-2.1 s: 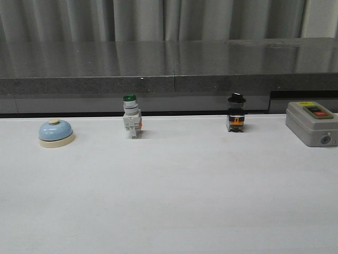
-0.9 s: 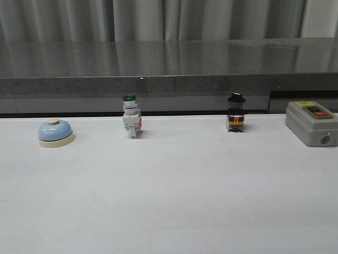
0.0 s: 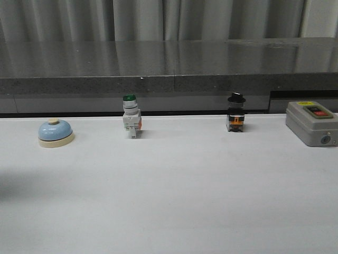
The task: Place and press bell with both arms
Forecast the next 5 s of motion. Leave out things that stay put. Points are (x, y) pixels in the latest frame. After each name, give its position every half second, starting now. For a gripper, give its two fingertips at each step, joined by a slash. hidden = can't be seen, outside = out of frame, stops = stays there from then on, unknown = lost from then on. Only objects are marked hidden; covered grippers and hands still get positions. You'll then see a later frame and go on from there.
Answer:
blue bell with cream base: (56, 133) (56, 133) (56, 133) (56, 133) (53, 111) (88, 69) (167, 119) (174, 144) (179, 163) (181, 166) (181, 166)
robot's left gripper: outside (18, 95)/(54, 95) (36, 125)/(68, 127) (42, 138)/(68, 139) (41, 115)/(65, 116) (78, 72)/(102, 74) (156, 121)/(179, 128) (162, 145)/(186, 155) (160, 140)/(190, 151) (144, 50)/(145, 50) (17, 21)/(17, 21)

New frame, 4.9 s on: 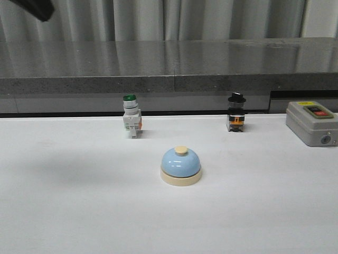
robot's left gripper: (45, 20)/(45, 20) outside outside stops
robot's right gripper: outside outside outside outside outside outside outside outside outside outside (297, 47)/(297, 47)

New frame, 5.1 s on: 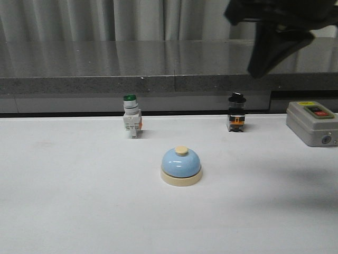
robot's right gripper: (266, 53)/(266, 53) (179, 103)/(179, 103) (177, 130)/(177, 130) (222, 70)/(222, 70) outside outside outside stops

